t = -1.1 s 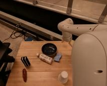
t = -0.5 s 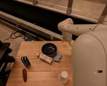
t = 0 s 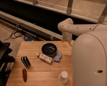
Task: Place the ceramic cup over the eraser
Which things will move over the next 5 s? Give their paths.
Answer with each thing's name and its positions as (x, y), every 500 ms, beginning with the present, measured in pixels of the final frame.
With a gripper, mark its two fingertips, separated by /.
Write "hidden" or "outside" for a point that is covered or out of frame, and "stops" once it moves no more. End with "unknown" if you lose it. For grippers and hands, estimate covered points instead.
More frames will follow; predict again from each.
robot's right gripper: (64, 44)/(74, 48) (64, 44)/(74, 48) (64, 44)/(74, 48) (65, 44)/(75, 48) (66, 44)/(77, 48) (67, 44)/(77, 49) (67, 43)/(78, 48) (68, 45)/(80, 53) (68, 51)/(80, 56) (67, 52)/(79, 57) (65, 53)/(78, 58)

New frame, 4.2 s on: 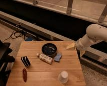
robot's right gripper: (67, 50)/(80, 56) (67, 53)/(79, 57) (65, 54)/(78, 58) (64, 55)/(77, 59) (63, 57)/(76, 61) (62, 60)/(76, 64) (62, 63)/(75, 67) (61, 66)/(75, 70) (61, 68)/(75, 73) (61, 70)/(75, 74) (61, 71)/(75, 75)

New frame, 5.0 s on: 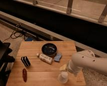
robot's right gripper: (61, 71)/(75, 75) (61, 71)/(75, 76) (61, 72)/(75, 76) (61, 72)/(74, 77) (60, 72)/(74, 76) (60, 72)/(73, 76) (60, 72)/(73, 76) (57, 74)/(69, 79) (57, 73)/(70, 78) (57, 73)/(70, 77) (58, 72)/(70, 77)

